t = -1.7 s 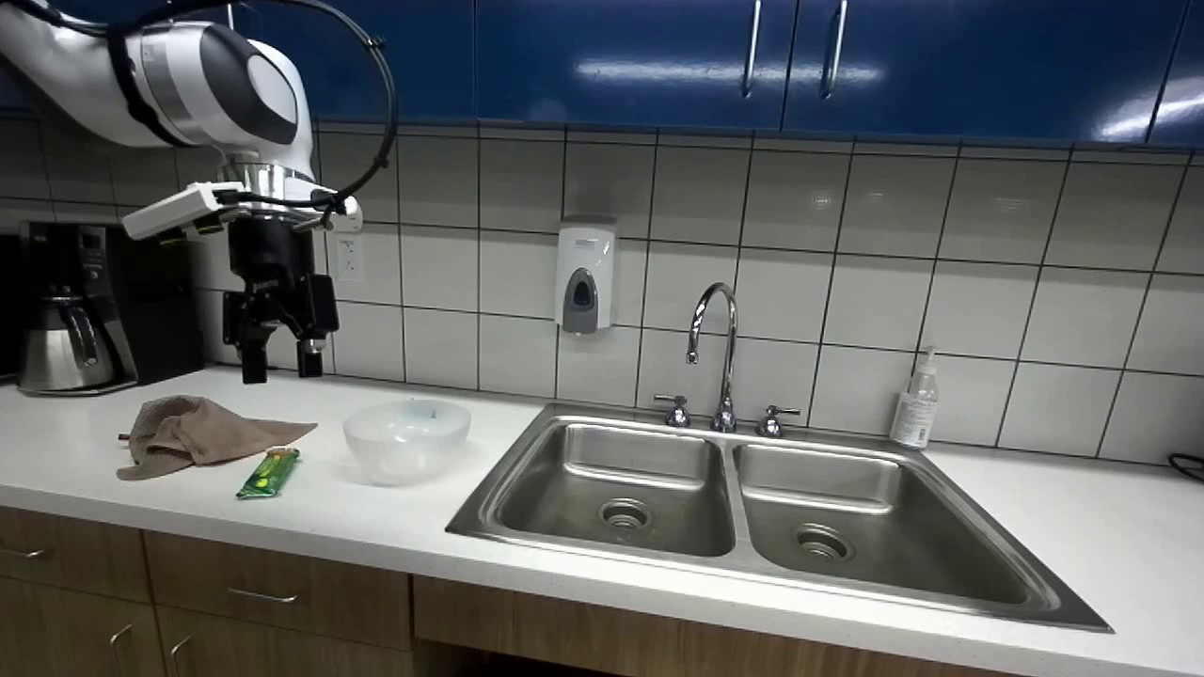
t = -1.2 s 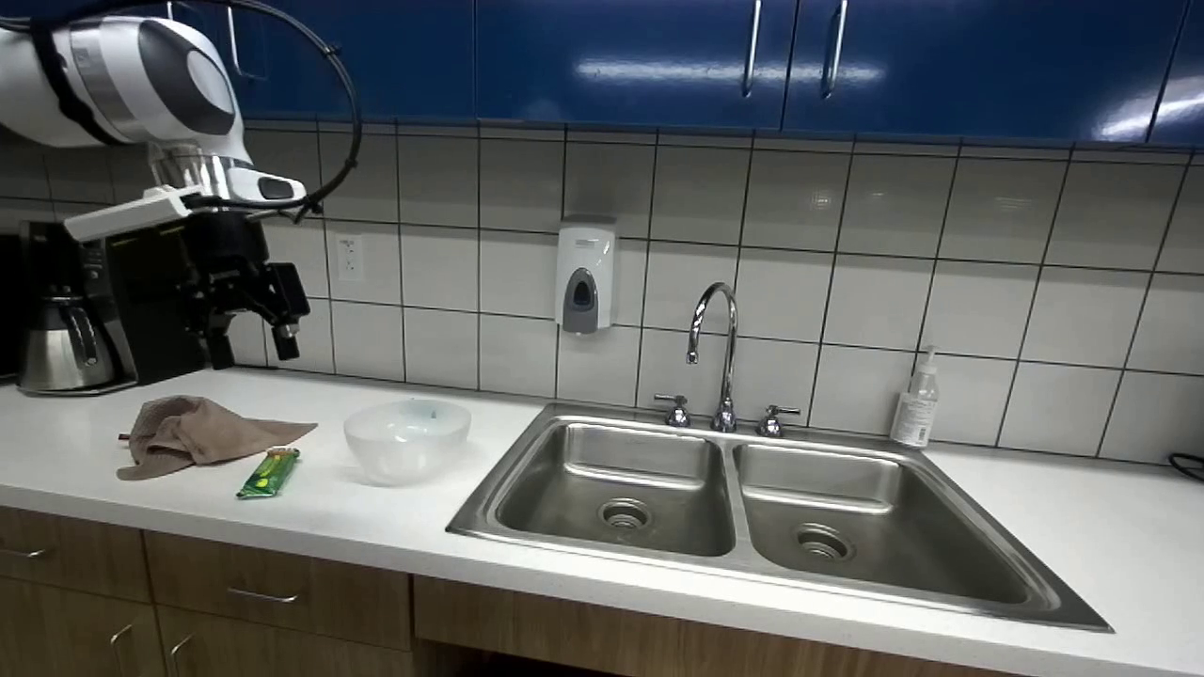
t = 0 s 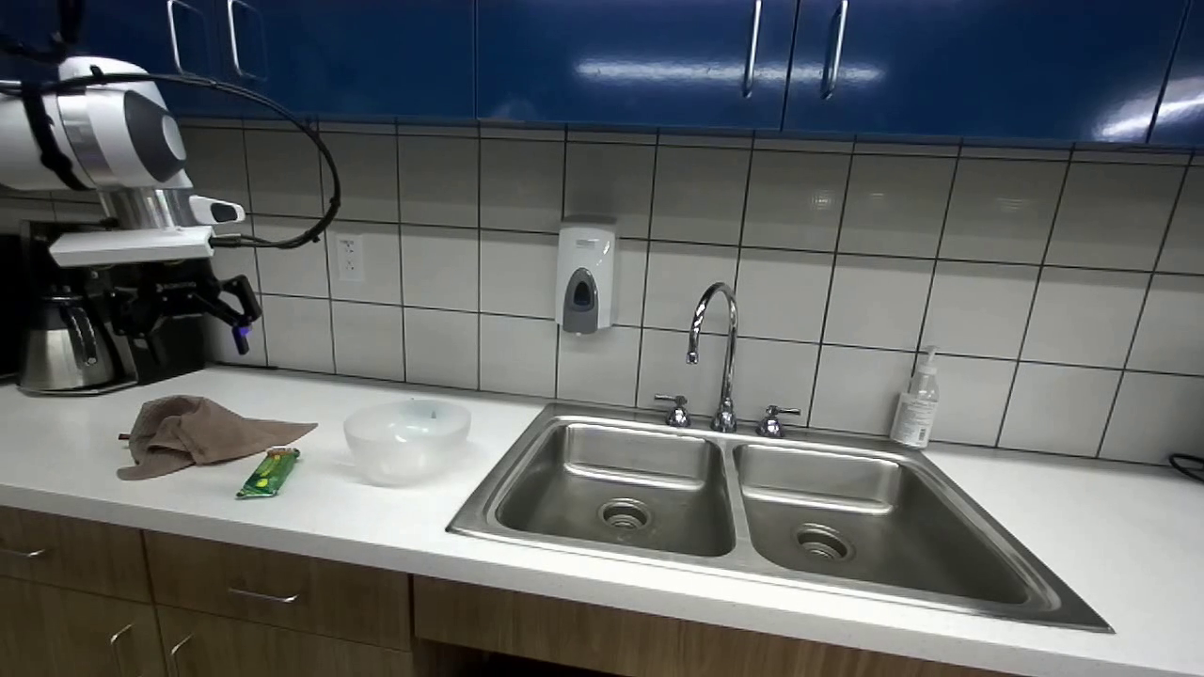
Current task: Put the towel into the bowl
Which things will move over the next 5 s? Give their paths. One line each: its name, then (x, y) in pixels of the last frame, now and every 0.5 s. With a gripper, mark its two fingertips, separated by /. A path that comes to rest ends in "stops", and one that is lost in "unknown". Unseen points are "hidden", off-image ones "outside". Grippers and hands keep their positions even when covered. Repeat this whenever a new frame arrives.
gripper: (242, 352)/(166, 363) (246, 354)/(174, 368) (228, 365)/(159, 380) (213, 374)/(148, 390) (238, 380)/(179, 398) (242, 391)/(185, 411) (235, 403)/(177, 423) (234, 413)/(177, 433) (229, 420)/(187, 434) (210, 424)/(201, 427) (207, 424)/(204, 424)

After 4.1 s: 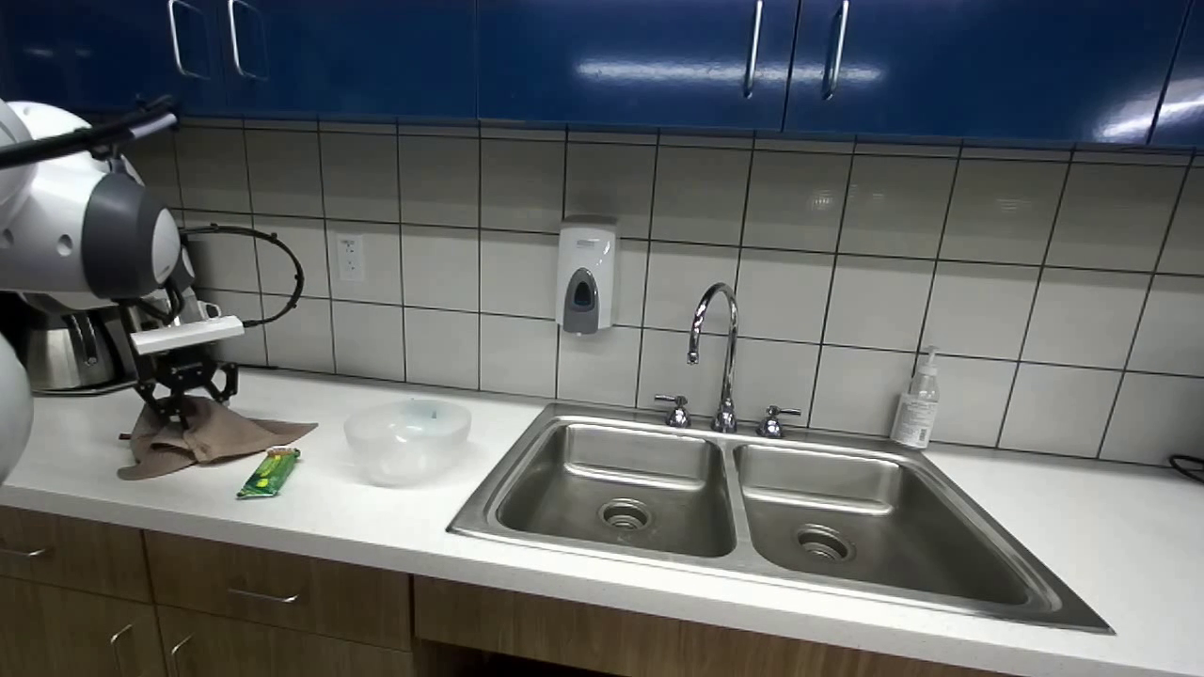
brown towel: (203, 434) (200, 430) (196, 425) (195, 414) (201, 381) (210, 350) (235, 333) (260, 326) (292, 328) (319, 325) (341, 331)
gripper: (224, 421)/(190, 432) (207, 425)/(204, 425) (205, 421)/(203, 422) (200, 383)/(198, 384) (201, 339)/(199, 340) (220, 299)/(218, 300) (244, 273)/(242, 273) (271, 276)/(268, 276) (302, 278)/(300, 278) (329, 274)/(327, 274) (354, 278)/(352, 279)

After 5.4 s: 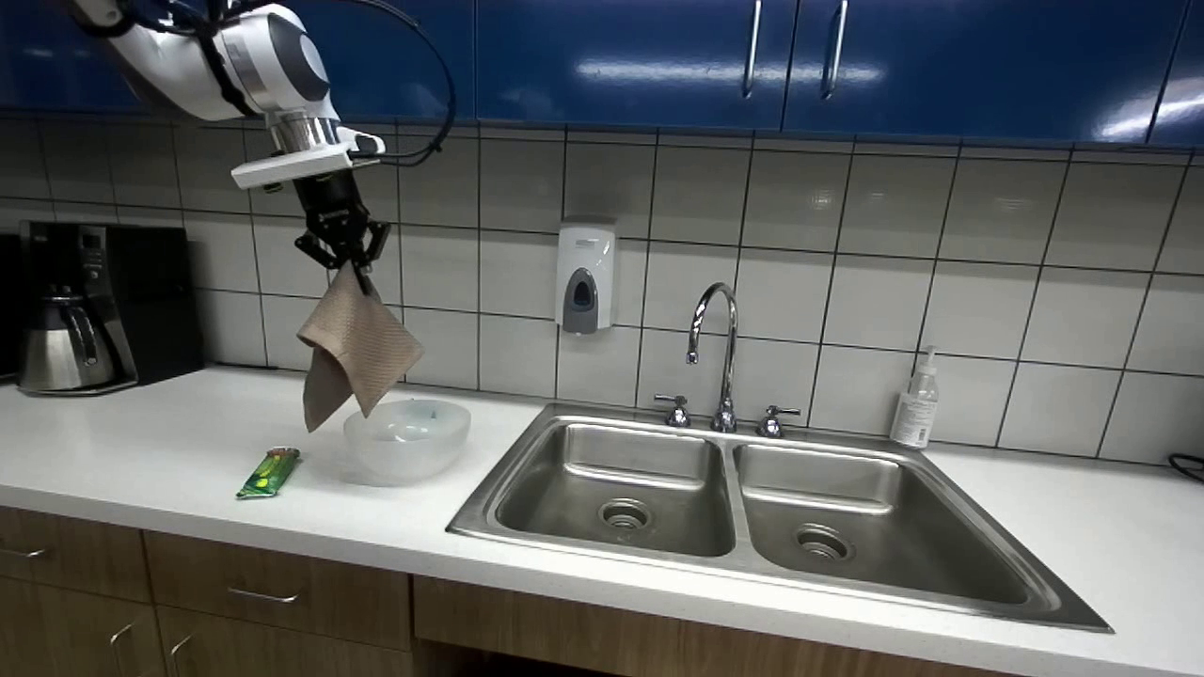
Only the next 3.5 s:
brown towel: (354, 346) (367, 357) (381, 367) (391, 390) (401, 428) stops
gripper: (367, 294)/(365, 294) (380, 310)/(378, 310) (396, 322)/(395, 322) (404, 334)/(403, 334) (410, 356)/(391, 355) (420, 355)/(378, 353) (401, 343)/(356, 340) (358, 335)/(308, 330)

